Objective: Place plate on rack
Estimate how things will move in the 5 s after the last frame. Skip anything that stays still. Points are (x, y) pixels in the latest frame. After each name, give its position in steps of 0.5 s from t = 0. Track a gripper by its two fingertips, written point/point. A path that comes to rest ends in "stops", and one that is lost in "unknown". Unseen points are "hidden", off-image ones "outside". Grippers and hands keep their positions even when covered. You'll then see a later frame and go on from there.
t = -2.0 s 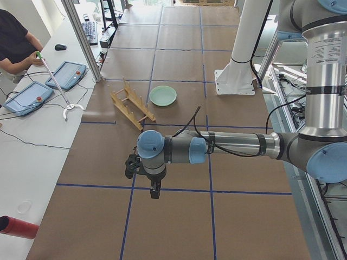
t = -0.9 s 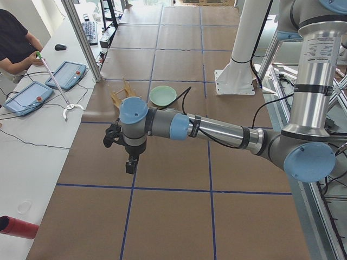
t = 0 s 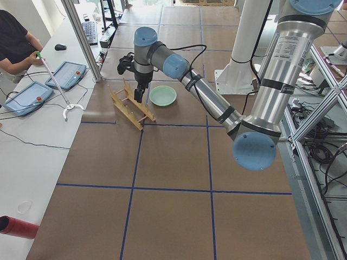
light green plate: (163, 96) (163, 96) (163, 96) (163, 96) (163, 96) (163, 96) (163, 96) (163, 96) (164, 95) (165, 94) (165, 80)
robot's left gripper: (140, 102)/(146, 89) (154, 79)/(158, 67) (168, 69)/(170, 59) (172, 72)/(173, 64) (169, 81)/(170, 74) (165, 88)/(167, 80) (165, 91)/(166, 84) (165, 92)/(166, 86) (165, 90)/(166, 87) (166, 87)/(166, 87) (168, 72)/(168, 72)

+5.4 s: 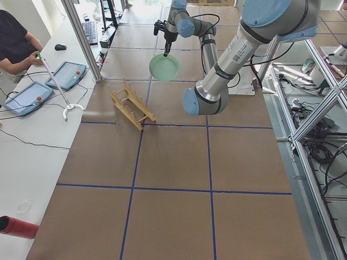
light green plate: (164, 67) (158, 61) (151, 55) (140, 52) (126, 56) (109, 71) (108, 74) (109, 76) (111, 78) (114, 80) (116, 82)
robot's left gripper: (165, 58)/(165, 57) (157, 43)/(157, 43) (152, 41)/(152, 41) (142, 33)/(141, 33) (123, 40)/(123, 39) (107, 56)/(107, 55) (102, 60)/(102, 59) (106, 62)/(106, 61) (111, 63)/(110, 63) (114, 66)/(114, 66) (115, 69)/(115, 69)

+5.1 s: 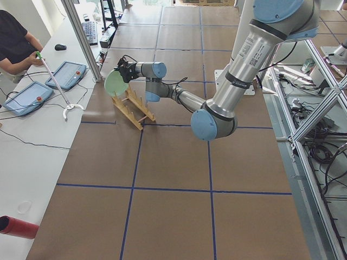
robot's left gripper: (115, 69)/(115, 69) (116, 72)/(115, 67) (119, 77)/(115, 63) (118, 77)/(115, 62) (115, 78)/(116, 63) (117, 85)/(122, 71) (112, 98)/(120, 87) (108, 115)/(117, 104) (117, 130)/(125, 117) (121, 153)/(128, 137) (143, 180)/(146, 161)

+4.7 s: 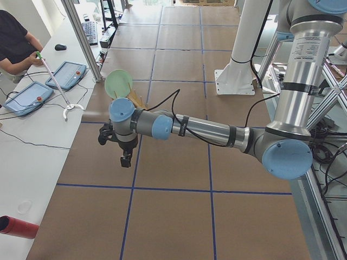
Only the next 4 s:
robot's left gripper: (129, 165)/(134, 148) (146, 182)/(149, 164) (146, 184)/(150, 165) (148, 187)/(152, 168) (148, 193)/(153, 173) (151, 195)/(155, 175) stops

